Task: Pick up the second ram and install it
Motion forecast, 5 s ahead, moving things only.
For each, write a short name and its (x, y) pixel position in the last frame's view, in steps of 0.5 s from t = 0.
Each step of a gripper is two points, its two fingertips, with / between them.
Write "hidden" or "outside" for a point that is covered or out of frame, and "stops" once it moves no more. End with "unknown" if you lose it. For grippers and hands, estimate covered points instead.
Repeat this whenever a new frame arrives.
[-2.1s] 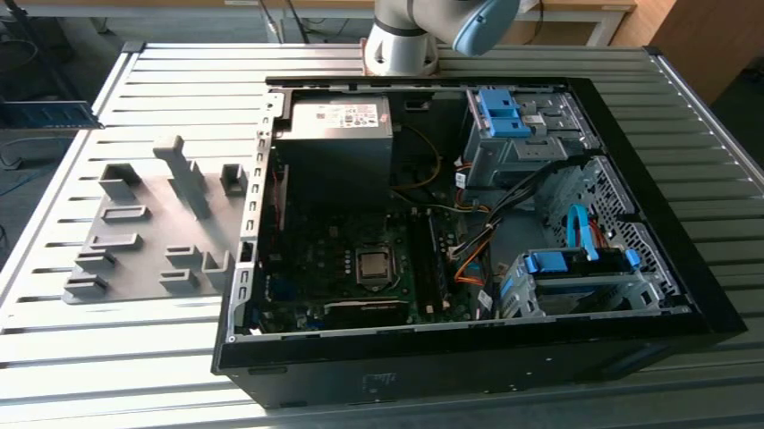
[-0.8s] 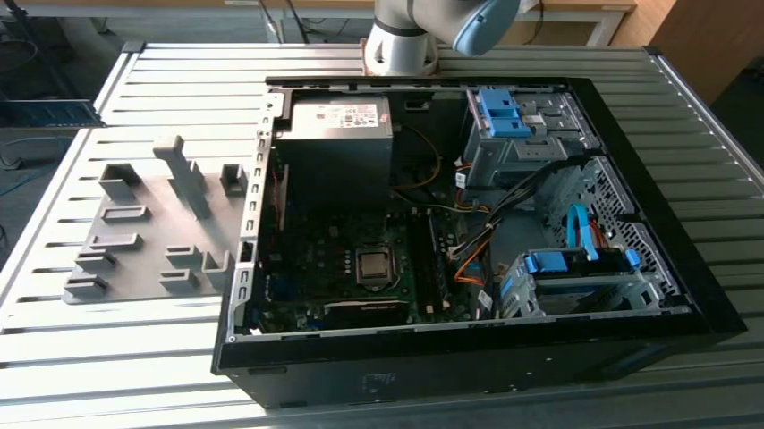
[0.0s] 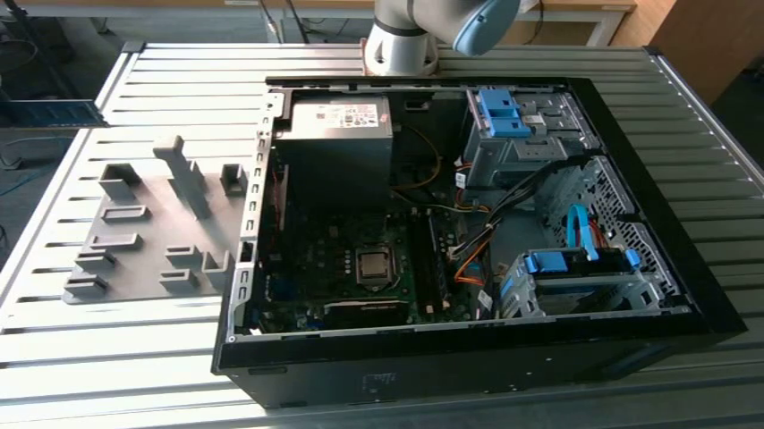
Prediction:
RAM stick: (38, 114) (40, 114) (43, 114) (45, 114) (47, 114) (49, 114) (52, 114) (54, 114) (57, 114) (61, 114) (64, 114)
gripper: (11, 123)/(9, 126) (13, 123)/(11, 126) (16, 123)/(14, 126) (17, 123)/(15, 126) (21, 123)/(19, 126) (22, 123)/(20, 126) (23, 123)/(21, 126) (26, 123)/(24, 126) (29, 123)/(27, 126) (34, 123)/(32, 126) (39, 122)/(36, 126)

